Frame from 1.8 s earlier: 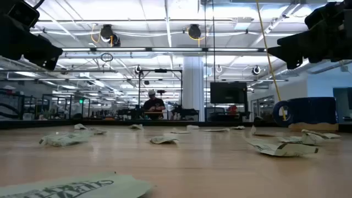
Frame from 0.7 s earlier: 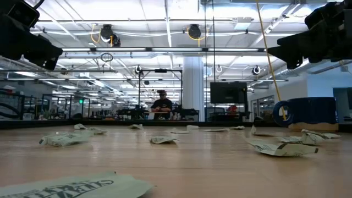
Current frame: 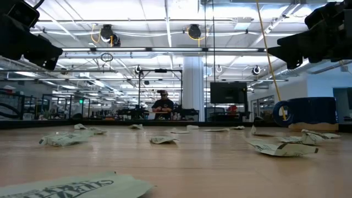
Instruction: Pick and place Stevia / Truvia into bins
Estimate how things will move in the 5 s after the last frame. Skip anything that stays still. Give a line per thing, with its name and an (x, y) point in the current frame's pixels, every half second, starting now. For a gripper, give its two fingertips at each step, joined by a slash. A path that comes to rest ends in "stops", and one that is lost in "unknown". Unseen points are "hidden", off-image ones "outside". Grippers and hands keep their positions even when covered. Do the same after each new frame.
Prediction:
robot's left gripper: (61, 52)/(50, 46) (61, 52)/(50, 46) (61, 52)/(50, 46) (61, 52)/(50, 46) (57, 51)/(44, 44) (69, 51)/(61, 47) (73, 22)/(65, 12) (74, 20)/(67, 11) (76, 23)/(70, 14) (78, 25)/(73, 17) (82, 33)/(80, 28)
robot's right gripper: (279, 50)/(270, 57) (279, 50)/(270, 57) (279, 50)/(270, 57) (279, 50)/(270, 57) (279, 50)/(270, 57) (279, 50)/(270, 57) (279, 50)/(270, 57) (279, 50)/(270, 57) (279, 50)/(270, 57) (278, 44)/(270, 51) (277, 30)/(269, 40)

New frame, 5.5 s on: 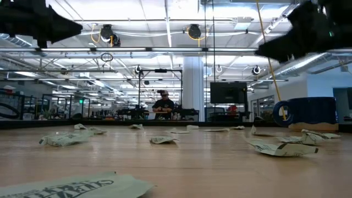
pale green sweetener packet: (238, 128) (238, 128) (238, 128) (238, 128) (237, 123) (237, 109) (332, 54) hidden hidden hidden hidden
robot's left gripper: (81, 29)/(83, 24) (98, 23)/(101, 21) (114, 38)/(119, 37) (115, 39)/(120, 39) (115, 39)/(120, 39) (115, 39)/(120, 39) (115, 41)/(119, 41) stops
robot's right gripper: (259, 42)/(255, 48) (233, 87)/(235, 84) (240, 119)/(242, 113) (242, 126)/(244, 121) (243, 125)/(244, 125) (242, 103)/(242, 103) (344, 39)/(344, 39) outside outside (345, 65)/(339, 72) (314, 122)/(314, 122)

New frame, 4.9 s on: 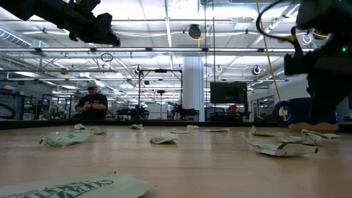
pale green sweetener packet: (321, 135) (317, 134) (307, 119) (300, 103) hidden hidden hidden hidden hidden hidden hidden
robot's right gripper: (313, 117)/(313, 118) (310, 129)/(311, 129) (305, 129)/(305, 129) (345, 62)/(345, 62) outside outside (341, 30)/(333, 41) (258, 92)/(258, 92) (251, 119)/(251, 118) (253, 122)/(253, 120) (255, 119)/(256, 118)

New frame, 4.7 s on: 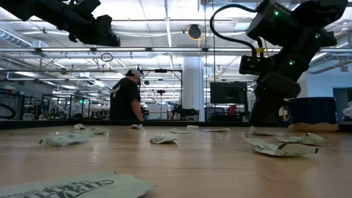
robot's right gripper: (251, 118)/(252, 117) (256, 120)/(258, 120) (256, 124)/(257, 124) (255, 124)/(255, 124) (254, 122)/(253, 121) (252, 122)/(248, 117) (257, 128)/(253, 126) (251, 122)/(250, 122) (296, 68)/(296, 68) outside outside

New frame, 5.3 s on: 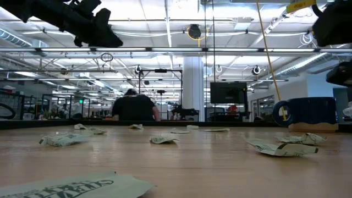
pale green sweetener packet: (81, 127) (81, 127) (81, 127) (81, 127) (81, 127) (81, 127) (83, 127) (86, 127) (96, 116) (124, 90) (154, 82)
robot's left gripper: (120, 45)/(124, 43) (109, 77)/(113, 74) (71, 106)/(78, 104) (71, 124)/(79, 120) (70, 127)/(79, 123) (72, 125)/(80, 121) (75, 127)/(84, 124) (82, 127)/(85, 126) (94, 121)/(94, 121) (128, 87)/(128, 87) (155, 80)/(155, 80)
robot's right gripper: outside (305, 56)/(298, 61) (252, 47)/(249, 46) (245, 52)/(243, 51) (242, 55)/(240, 53) (241, 56)/(239, 54) (241, 56)/(239, 54) (241, 56)/(239, 54) (241, 56)/(239, 55) (240, 56)/(239, 55) (211, 58)/(214, 63)

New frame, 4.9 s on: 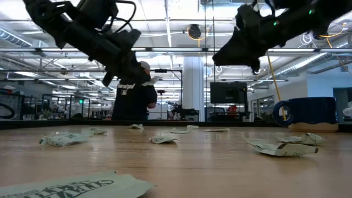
pale green sweetener packet: (151, 81) (172, 87) (188, 79) (193, 79) (196, 80) (200, 82) (273, 70) hidden hidden hidden hidden
robot's left gripper: (152, 79)/(152, 79) (173, 84)/(173, 84) (187, 74)/(188, 74) (191, 69)/(191, 69) (191, 67)/(192, 67) (190, 69)/(191, 68) (185, 73)/(186, 72) (182, 76)/(183, 76) stops
robot's right gripper: (215, 57)/(217, 61) (200, 68)/(204, 76) (199, 72)/(203, 80) (197, 59)/(199, 66) (198, 68)/(198, 69) (201, 74)/(201, 74) (279, 58)/(279, 59) outside outside (344, 28)/(339, 38) (275, 86)/(273, 89)

